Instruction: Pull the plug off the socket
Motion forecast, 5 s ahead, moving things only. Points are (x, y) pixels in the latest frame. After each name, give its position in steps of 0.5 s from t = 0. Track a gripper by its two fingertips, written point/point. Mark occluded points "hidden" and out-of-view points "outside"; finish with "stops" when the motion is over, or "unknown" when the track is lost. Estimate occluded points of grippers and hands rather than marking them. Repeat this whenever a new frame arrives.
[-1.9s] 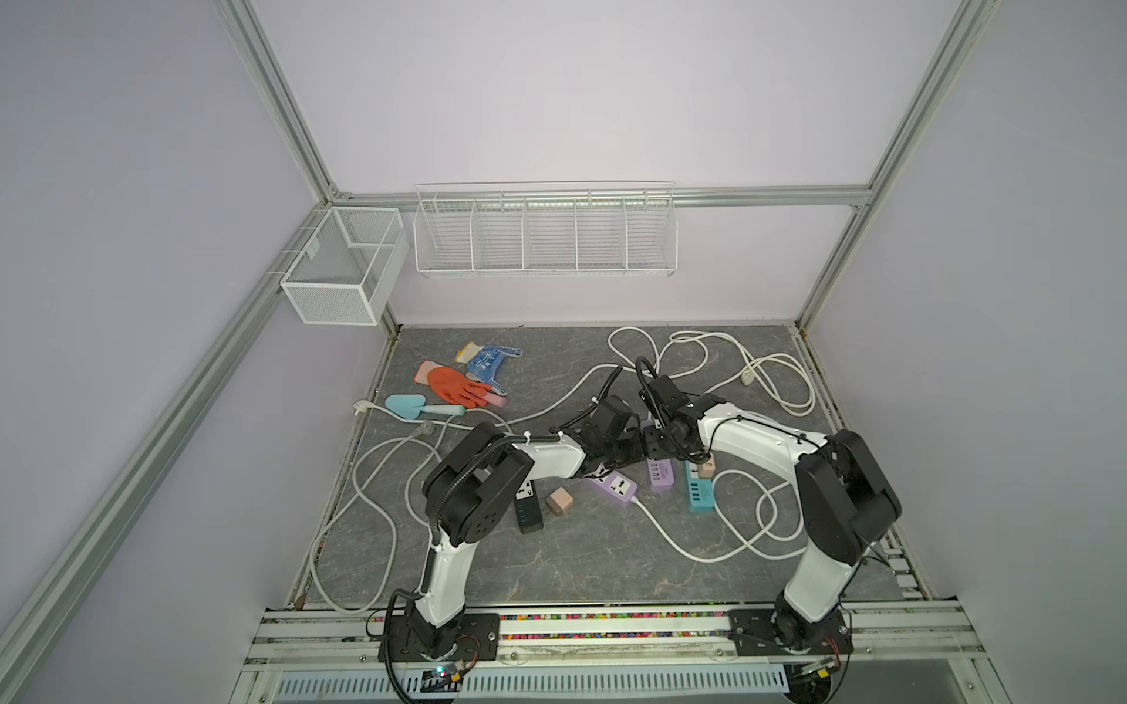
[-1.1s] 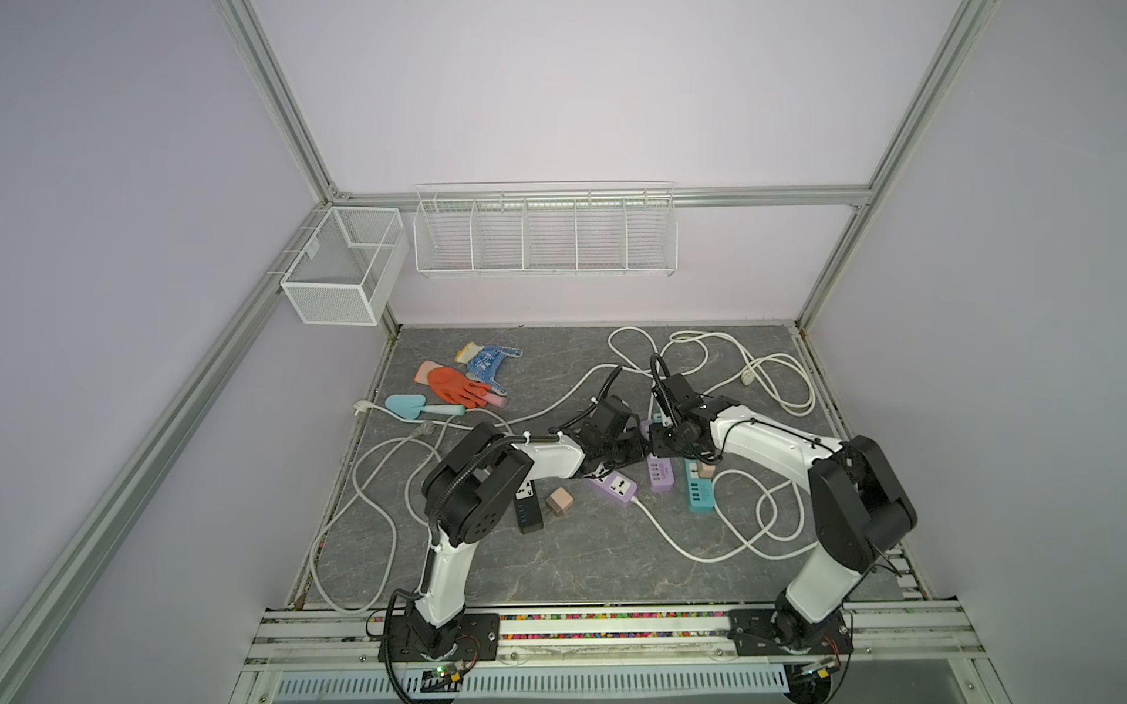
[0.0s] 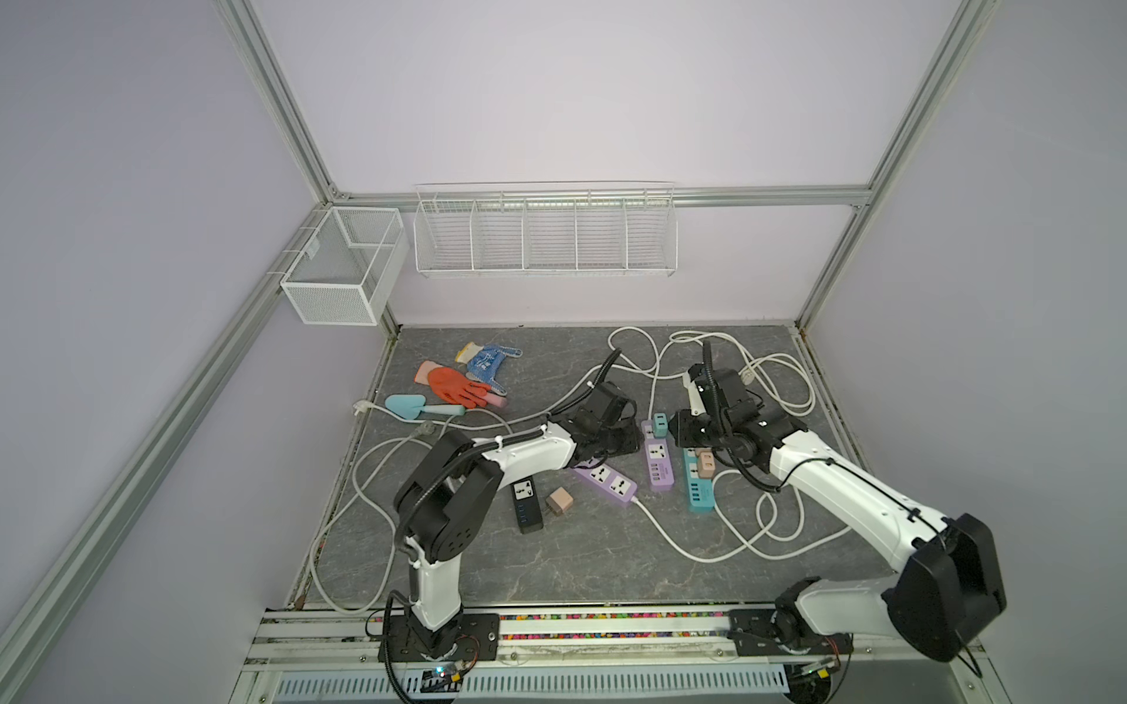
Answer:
left gripper: (643, 433)/(639, 447) (602, 428)/(599, 445) (572, 440)/(568, 461) (564, 445)/(561, 464) (564, 445)/(561, 465) (565, 445)/(563, 465) (566, 445)/(564, 464) (575, 437)/(573, 458) (595, 426)/(592, 447) (629, 426)/(627, 442) (645, 426)/(641, 440)
right gripper: (673, 424)/(676, 442) (645, 426)/(652, 442) (615, 435)/(622, 451) (599, 435)/(606, 451) (596, 437)/(602, 452) (594, 439)/(600, 454) (593, 437)/(598, 457) (608, 425)/(612, 447) (636, 414)/(641, 435) (650, 414)/(653, 435) (650, 412)/(654, 433)

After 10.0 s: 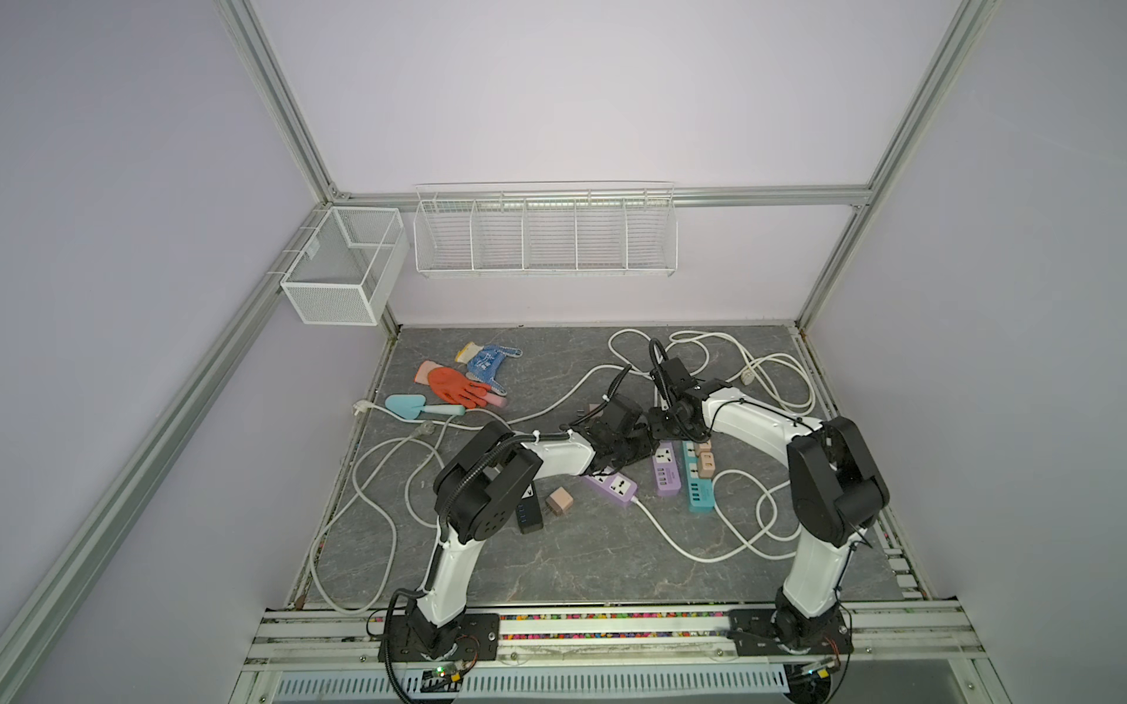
left gripper: (657, 438)/(653, 452) (655, 444)/(652, 458) (655, 444)/(652, 458) (655, 444)/(652, 458) (655, 444)/(652, 458) (655, 444)/(652, 458) (655, 442)/(652, 456) (647, 440)/(643, 454) (614, 429)/(611, 446) (596, 424)/(592, 443) (598, 426)/(594, 445)
right gripper: (652, 421)/(655, 436) (650, 421)/(653, 438) (650, 421)/(653, 438) (651, 419)/(655, 437) (652, 419)/(655, 436) (649, 417)/(652, 435) (658, 409)/(663, 426) (666, 410)/(670, 428) (644, 404)/(650, 419) (625, 400)/(632, 413) (614, 401)/(621, 413)

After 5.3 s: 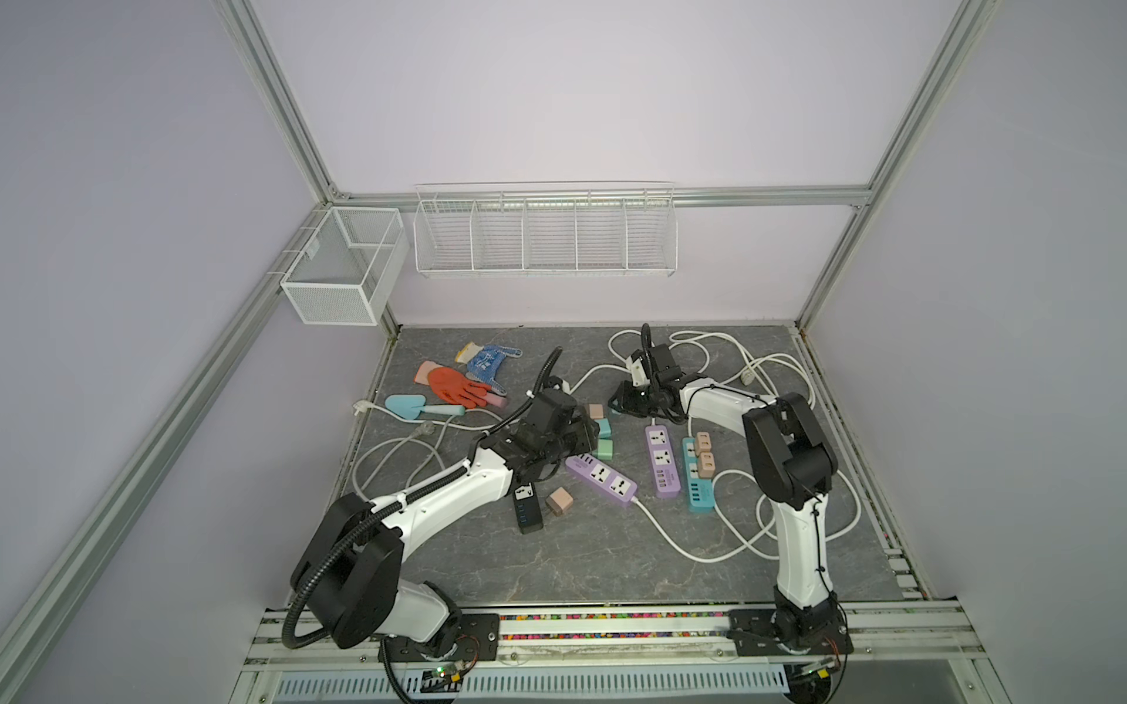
left gripper: (599, 426)/(595, 445) (599, 426)/(595, 445) (600, 426)/(597, 445) (622, 423)/(618, 442) (657, 427)/(652, 445) (678, 428)/(673, 444) (684, 432)/(680, 447) stops
right gripper: (609, 403)/(618, 415) (609, 402)/(618, 418) (621, 387)/(628, 405) (653, 399)/(660, 418) (681, 416)/(687, 436) (697, 426)/(702, 447) (698, 429)/(703, 449) stops

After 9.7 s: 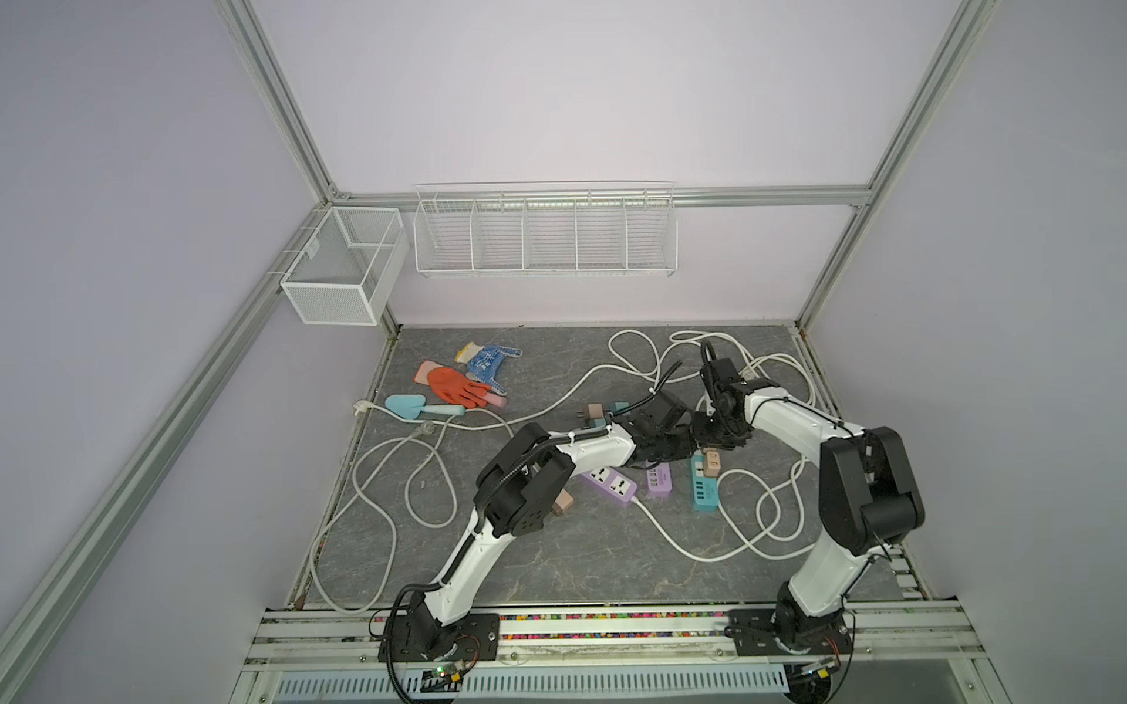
left gripper: (696, 442)/(692, 456) (699, 442)/(696, 456) (696, 442)/(692, 456) (655, 415)/(652, 431) (611, 433)/(608, 452) (586, 454)/(583, 473) (586, 455)/(583, 475) (588, 456)/(585, 475) (593, 452)/(590, 472) (609, 442)/(604, 461) (643, 429)/(637, 447)
right gripper: (696, 429)/(701, 445) (694, 415)/(699, 431) (711, 410)/(717, 426) (708, 412)/(715, 428) (645, 422)/(653, 436) (622, 435)/(630, 447) (617, 434)/(626, 447) (615, 433)/(623, 447) (615, 426)/(622, 445) (629, 410)/(636, 429) (674, 419)/(681, 438)

